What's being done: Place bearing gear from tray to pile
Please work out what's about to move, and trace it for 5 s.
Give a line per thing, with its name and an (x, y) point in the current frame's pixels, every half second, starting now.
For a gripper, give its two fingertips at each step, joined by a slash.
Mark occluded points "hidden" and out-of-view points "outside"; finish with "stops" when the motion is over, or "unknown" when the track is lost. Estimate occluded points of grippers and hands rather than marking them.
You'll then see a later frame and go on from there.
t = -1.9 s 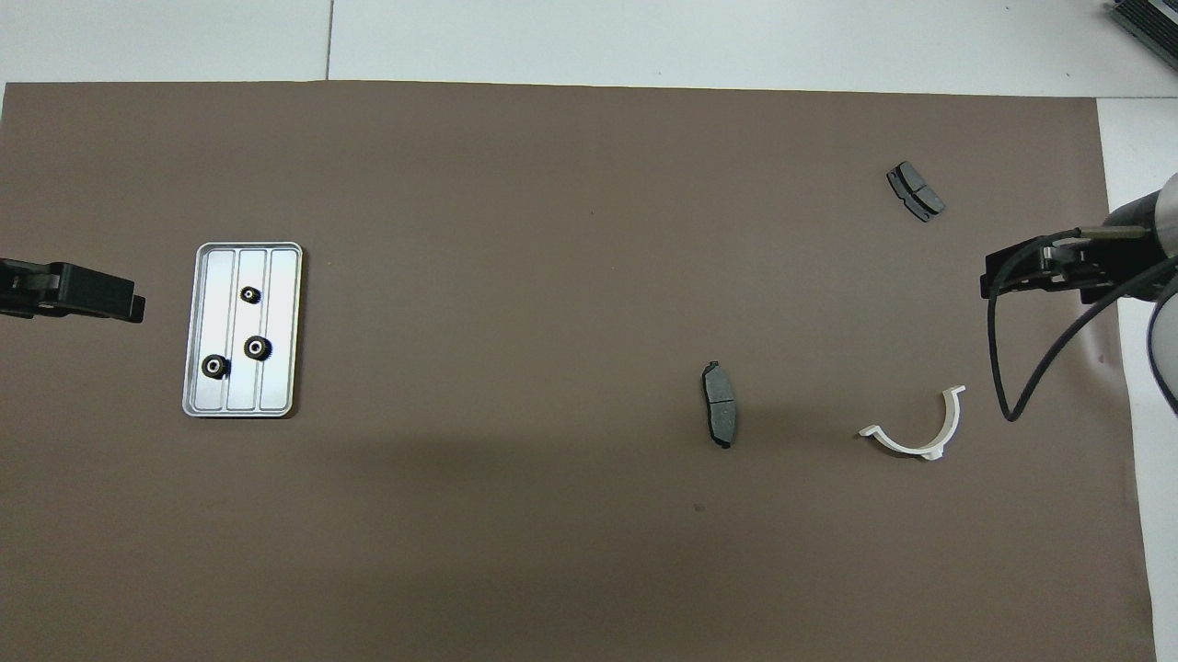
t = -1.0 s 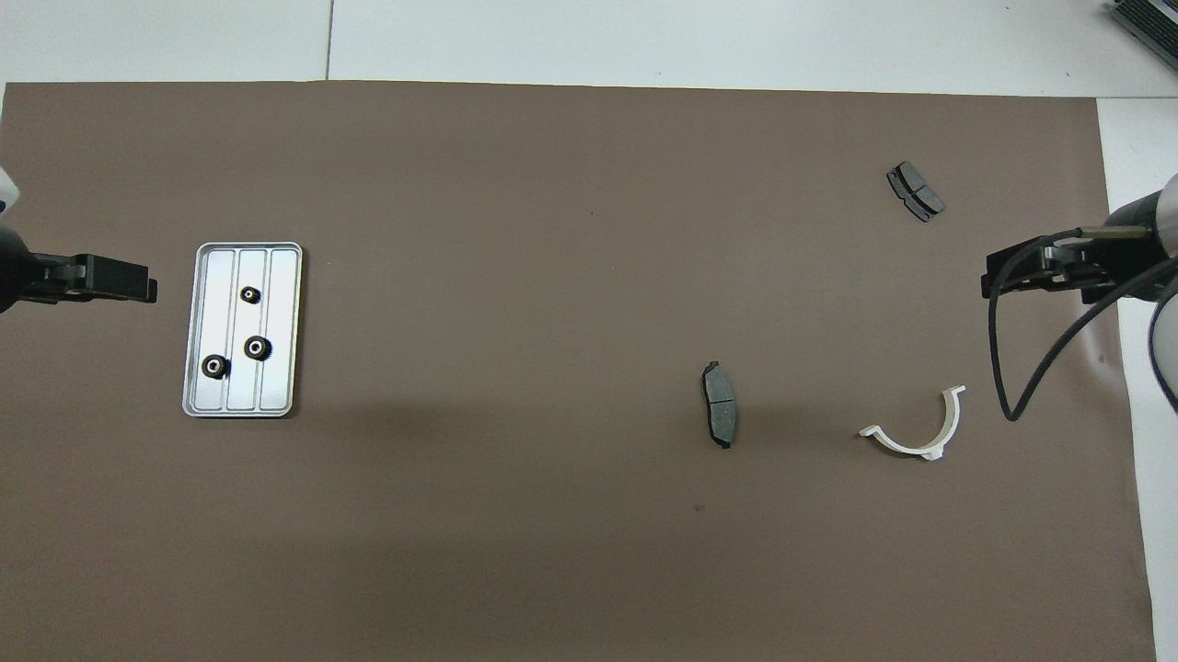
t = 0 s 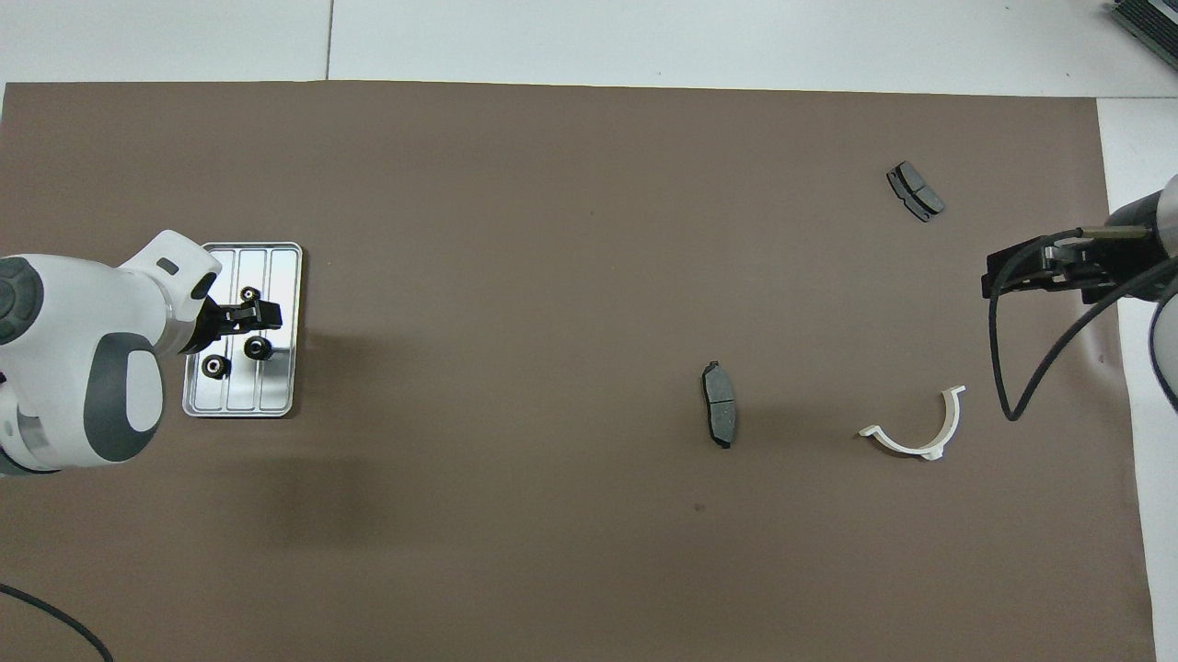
black bearing gear: (258, 348) (258, 348) (252, 342) (236, 326) (265, 301) hidden hidden hidden (563, 311) (563, 311) hidden
robot's left gripper: (273, 318)/(216, 330) (278, 330)/(230, 341) (275, 337)/(242, 344) (243, 313)/(218, 318) (361, 279)/(335, 289) (519, 289)/(496, 302) (573, 295)/(549, 311) (577, 270)/(523, 306) (492, 241)/(428, 271) (301, 240)/(225, 259) (217, 300)/(144, 313)
robot's right gripper: (1085, 291)/(990, 286) (1085, 291)/(990, 286) (1084, 291)/(990, 286) (1082, 290)/(987, 286) (1081, 290)/(987, 286) (1082, 290)/(987, 286) (1080, 291)/(986, 286) (1066, 285)/(973, 282) (931, 284)/(840, 286) (716, 264)/(636, 267) (600, 296)/(533, 300)

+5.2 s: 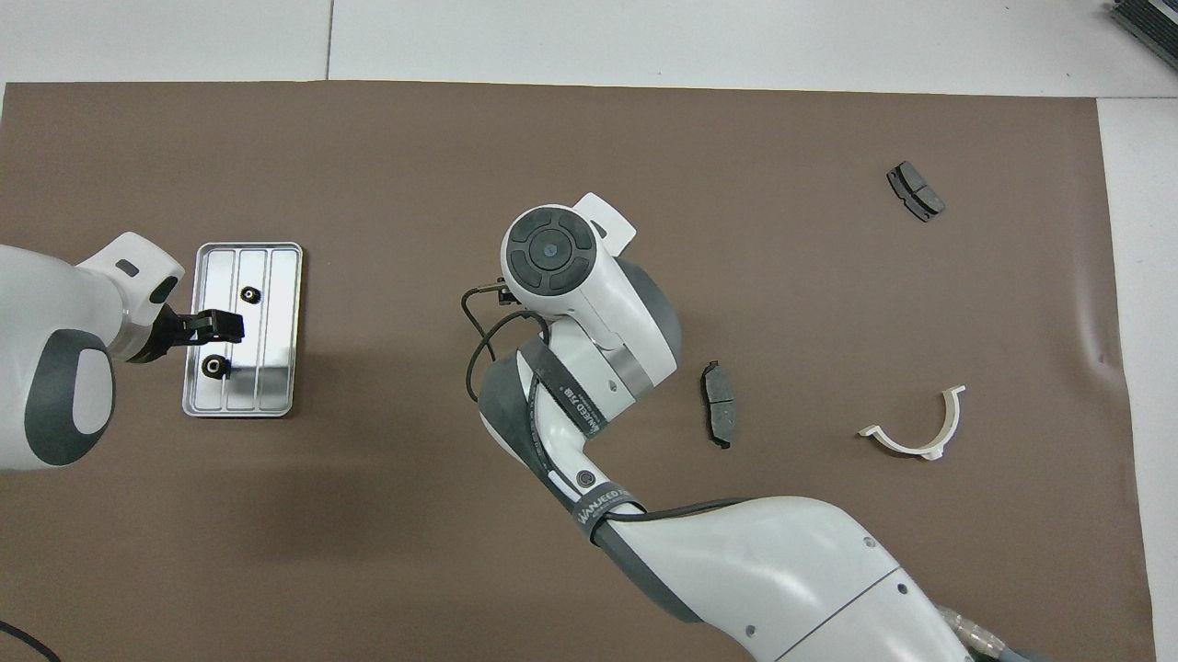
black bearing gear: (215, 366) (215, 366) (218, 366) (215, 358) (220, 316) (343, 283) hidden hidden (569, 303) stops
robot's left gripper: (231, 331)/(161, 343) (240, 347)/(187, 356) (242, 354)/(193, 362) (232, 355)/(207, 359) (200, 310)/(172, 314) (353, 263)/(326, 273) (523, 278)/(501, 291) (584, 281)/(551, 302) (532, 235)/(479, 276) (422, 222)/(361, 256) (254, 236)/(178, 252)
robot's right gripper: (597, 291)/(532, 296) (603, 302)/(545, 306) (600, 309)/(553, 313) (588, 313)/(552, 316) (581, 312)/(558, 314) (626, 279)/(603, 280) (763, 239)/(738, 243) (880, 252)/(856, 255) (959, 277)/(934, 279) (996, 269)/(934, 274) (862, 258)/(795, 262)

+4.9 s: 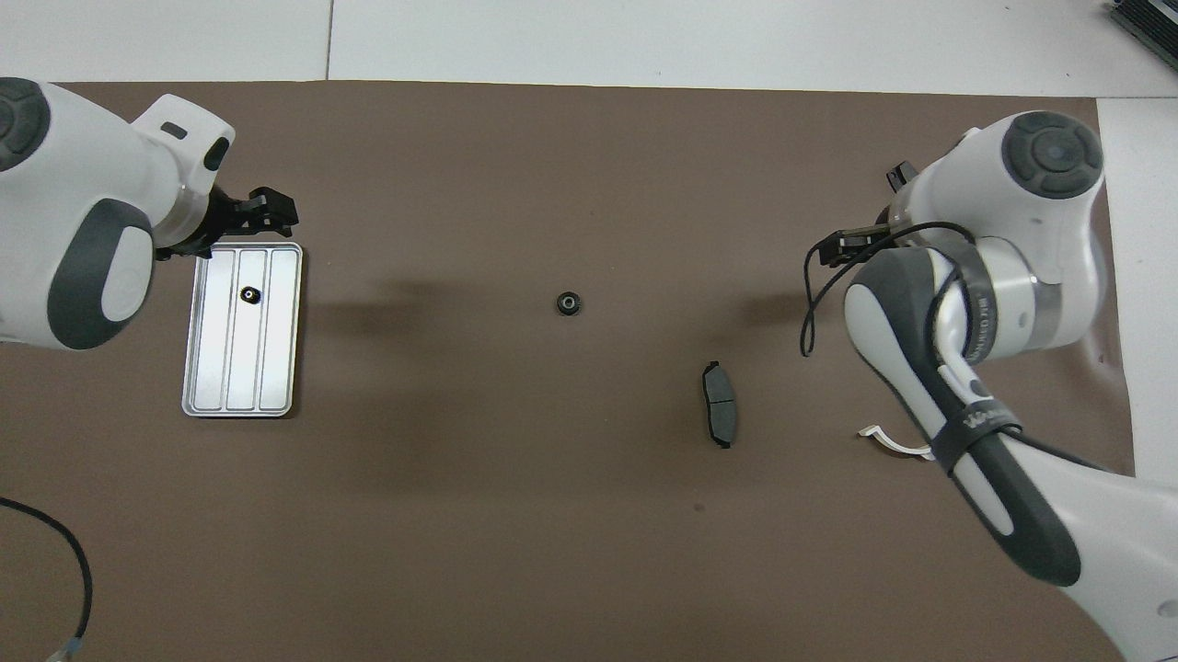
small black bearing gear: (250, 294) (250, 294) (250, 294) (250, 294) (250, 295) (243, 294) (260, 284) (347, 281) (365, 282) (414, 273) (493, 278)
robot's left gripper: (279, 227)/(205, 248) (242, 275)/(170, 284) (260, 276)/(215, 281) (260, 276)/(228, 280) (256, 284)/(239, 286) (240, 285)/(223, 286) (277, 265)/(258, 268) (357, 270)/(338, 276) (366, 272)/(348, 278) (415, 258)/(398, 266) (529, 270)/(514, 279)
robot's right gripper: (898, 253)/(831, 259) (725, 290)/(658, 298) (621, 312)/(559, 323) (595, 301)/(540, 310) (587, 301)/(549, 308) (590, 297)/(554, 305) (588, 289)/(550, 302) (589, 291)/(550, 305) (578, 292)/(556, 300) (629, 260)/(606, 265) (788, 194)/(765, 199)

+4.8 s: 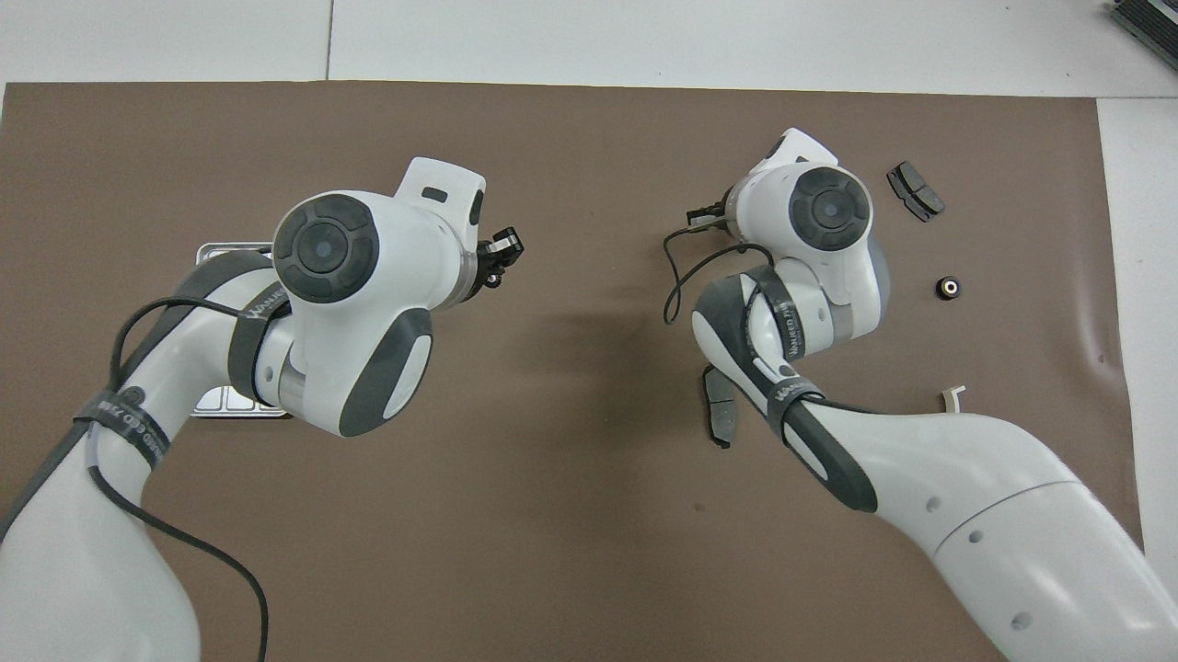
small black bearing gear: (493, 278) hidden hidden (585, 320) (585, 320) (585, 320) hidden hidden hidden hidden hidden
robot's left gripper: (498, 263)/(482, 272) (583, 299)/(569, 307) (588, 298)/(574, 306) (594, 291)/(561, 309) (491, 219)/(428, 253) (334, 235)/(256, 242) (260, 257)/(171, 248) (194, 274)/(95, 268) (182, 290)/(81, 281) stops
robot's right gripper: (740, 207)/(717, 212) (853, 192)/(829, 196) (897, 196)/(865, 199) (859, 190)/(803, 197) (702, 223)/(647, 228) (643, 283)/(592, 286) (622, 310)/(575, 315) (614, 319)/(571, 325) (607, 323)/(577, 327) (600, 322)/(585, 324) (699, 270)/(684, 272)

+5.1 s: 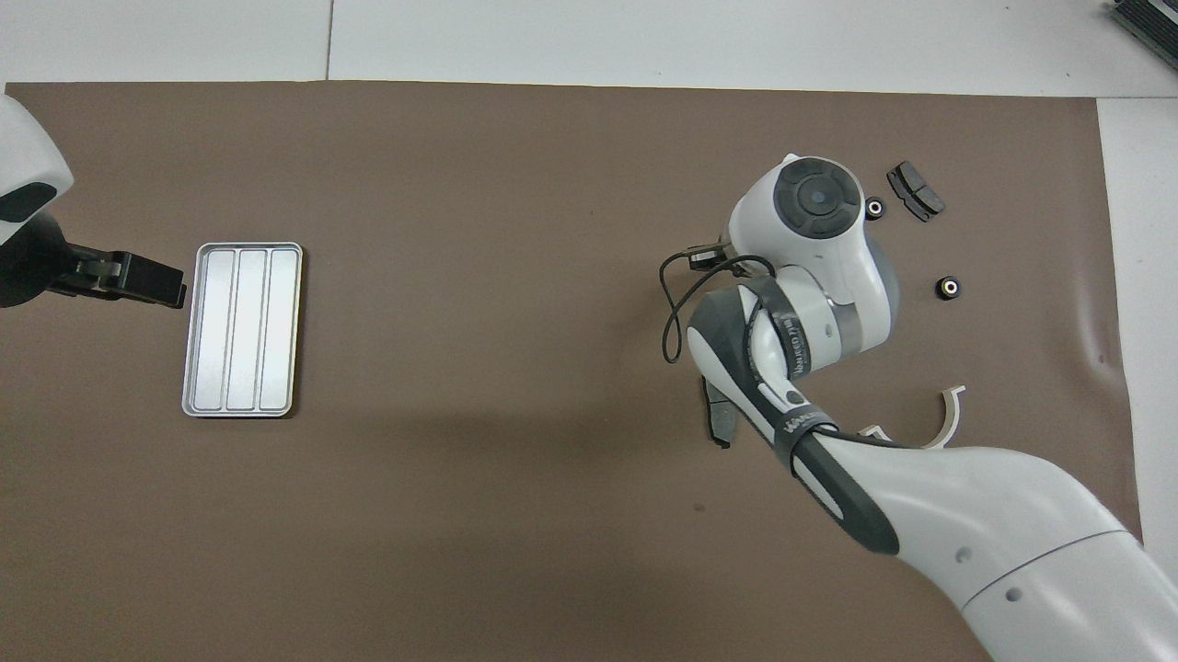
robot's right gripper: (743, 259)/(728, 261) (871, 257)/(855, 258) (884, 277)/(853, 281) (972, 256)/(893, 265) (1041, 293)/(946, 301) (1029, 303)/(935, 309) (1029, 304)/(935, 310) (1087, 286)/(985, 289) (1125, 255)/(1025, 257) (1103, 243)/(1005, 243) (1109, 245)/(1011, 244)

